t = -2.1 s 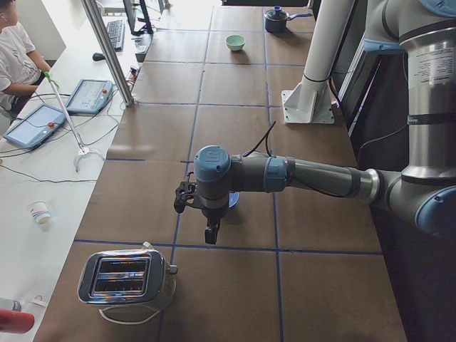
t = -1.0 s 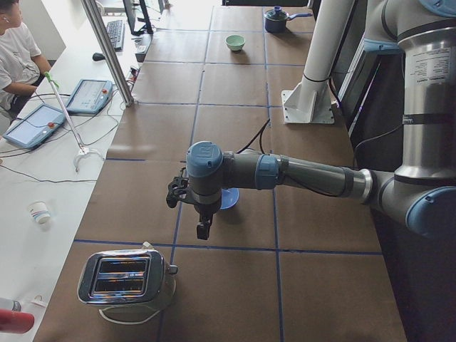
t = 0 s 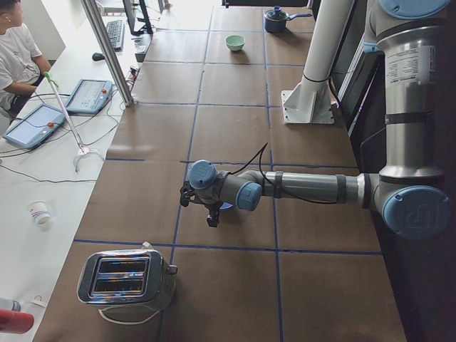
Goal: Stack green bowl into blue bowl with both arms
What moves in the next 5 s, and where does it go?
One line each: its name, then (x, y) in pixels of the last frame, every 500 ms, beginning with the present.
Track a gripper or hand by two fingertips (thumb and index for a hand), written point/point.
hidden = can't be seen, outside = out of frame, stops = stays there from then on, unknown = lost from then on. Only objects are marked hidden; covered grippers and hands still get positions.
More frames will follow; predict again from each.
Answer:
blue bowl: (225, 199) (220, 175) (215, 152) (210, 128) (218, 101) (221, 101) stops
robot's left gripper: (218, 221)/(222, 199) (217, 220)/(221, 200) (217, 209)/(218, 202) (209, 149)/(209, 148) (220, 111)/(220, 110) (225, 109)/(225, 109) (227, 109)/(227, 109) (224, 109)/(223, 101) (218, 97)/(217, 82) stops
robot's right gripper: (227, 9)/(225, 5) (227, 10)/(225, 6) (227, 11)/(225, 7) (227, 11)/(224, 7) (227, 12)/(224, 8) (227, 13)/(224, 10) (227, 13)/(224, 10) (225, 15)/(221, 12) (226, 20)/(224, 17) (231, 33)/(230, 29) (234, 40)/(233, 38)

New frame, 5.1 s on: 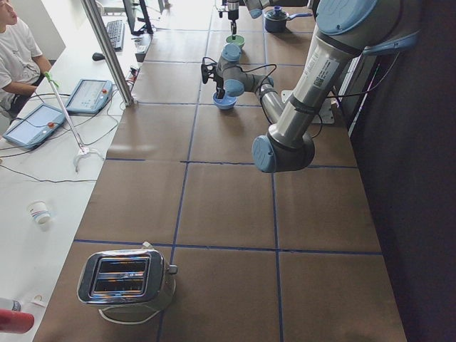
green bowl: (235, 43) (229, 44) (223, 46) (223, 65) (224, 84) (224, 92) (224, 93) (224, 95) stops
hand on the left: (40, 88)/(43, 90) (40, 88)/(43, 90) (40, 88)/(43, 90) (40, 88)/(43, 90) (40, 88)/(43, 90) (40, 88)/(43, 90) (40, 88)/(43, 90) (40, 87)/(43, 90) (40, 85)/(43, 88) (42, 80)/(45, 80) (42, 73)/(46, 73)
robot's left gripper: (217, 97)/(215, 82) (216, 96)/(214, 81) (212, 89)/(210, 72) (210, 83)/(208, 65) (210, 82)/(208, 65) (210, 82)/(208, 65) (210, 83)/(208, 65) (210, 84)/(208, 67) (210, 88)/(208, 70) (207, 110)/(206, 92) (194, 165)/(200, 145)
robot's right gripper: (234, 41)/(233, 39) (231, 40)/(231, 39) (225, 46)/(225, 46) (225, 75)/(225, 75) (226, 87)/(226, 87) (225, 88)/(226, 88) (225, 88)/(225, 88) (225, 87)/(226, 86) (219, 59)/(223, 57) (211, 25)/(213, 23) (216, 2)/outside

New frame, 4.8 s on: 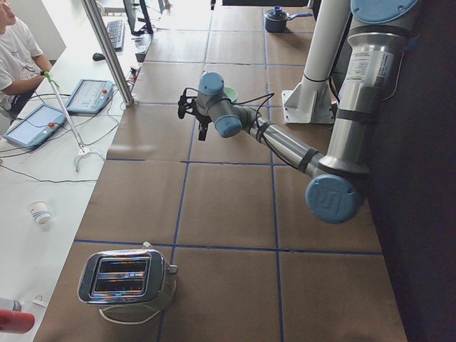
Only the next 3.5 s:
hand on the left: (43, 76)/(46, 76) (39, 66)/(44, 69) (34, 57)/(40, 61) (27, 49)/(34, 52) (23, 43)/(32, 46) (25, 42)/(35, 46) stops
hand on the right: (44, 71)/(48, 73) (41, 67)/(42, 73) (34, 60)/(32, 66) (25, 50)/(21, 55) (20, 43)/(15, 47) (19, 41)/(14, 43) (20, 41)/(14, 43) (20, 43)/(15, 47)
robot's left gripper: (200, 144)/(203, 125) (186, 206)/(194, 184) (194, 232)/(200, 207) (209, 234)/(213, 209) (206, 236)/(212, 212) (200, 239)/(208, 215) (204, 238)/(211, 214) (211, 242)/(216, 217)
robot's right gripper: (213, 9)/(212, 4) outside (226, 1)/outside (225, 3)/outside stops

